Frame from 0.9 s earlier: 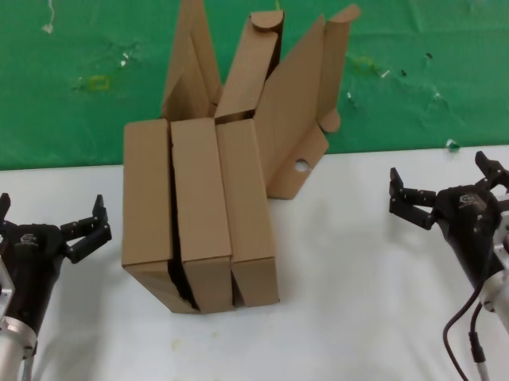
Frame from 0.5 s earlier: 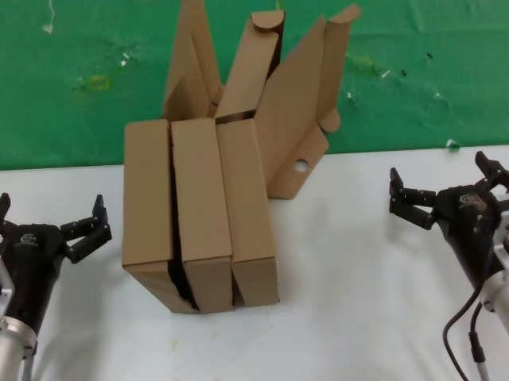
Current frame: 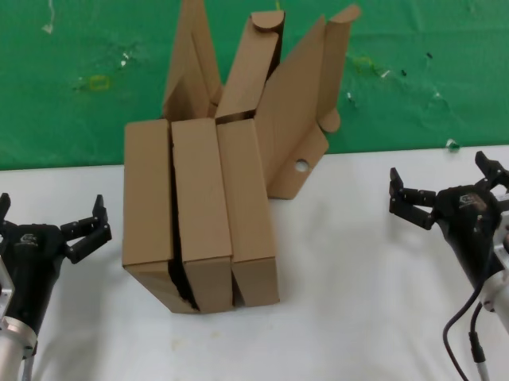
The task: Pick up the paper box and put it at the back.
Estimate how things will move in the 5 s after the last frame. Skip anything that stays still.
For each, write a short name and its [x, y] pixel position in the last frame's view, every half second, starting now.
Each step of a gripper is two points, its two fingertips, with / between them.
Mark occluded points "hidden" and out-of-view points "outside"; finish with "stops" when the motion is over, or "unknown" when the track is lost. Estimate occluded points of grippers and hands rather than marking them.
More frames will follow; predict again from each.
brown cardboard box with open lid: [272, 165] [272, 165] [272, 165] [272, 165] [272, 165] [272, 165] [277, 164] [299, 156] [337, 134] [434, 61] [446, 49]
robot's left gripper: [3, 200]/[95, 198] [4, 200]/[94, 197] [16, 194]/[86, 193] [31, 190]/[75, 189] [33, 189]/[73, 188] [23, 192]/[81, 191] [9, 197]/[91, 195] [3, 200]/[95, 198] stops
robot's right gripper: [385, 176]/[468, 158] [411, 170]/[502, 132] [388, 206]/[468, 128] [334, 314]/[373, 216] [298, 343]/[319, 250] [261, 337]/[273, 265] [248, 326]/[254, 289] [258, 307]/[260, 293] [319, 266]/[320, 259] [436, 168]/[437, 161] [470, 154]/[470, 149]

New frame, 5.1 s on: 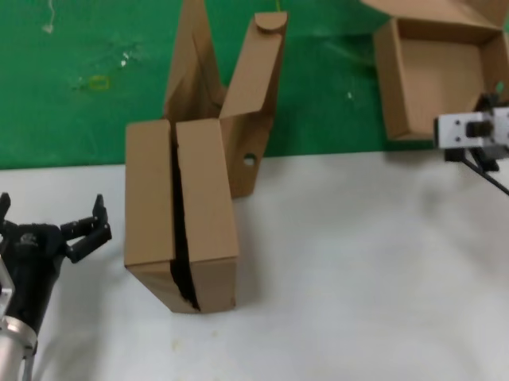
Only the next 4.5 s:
brown cardboard box with open lid: [444, 49] [407, 62] [398, 57] stops
robot's right gripper: [464, 152]/[464, 147] [435, 150]/[434, 146] [410, 139]/[410, 131] [423, 110]/[423, 85] [433, 24]/outside [370, 73]/outside [320, 109]/[367, 22] [307, 124]/[369, 52] [331, 138]/[407, 90] [377, 170]/[458, 148]

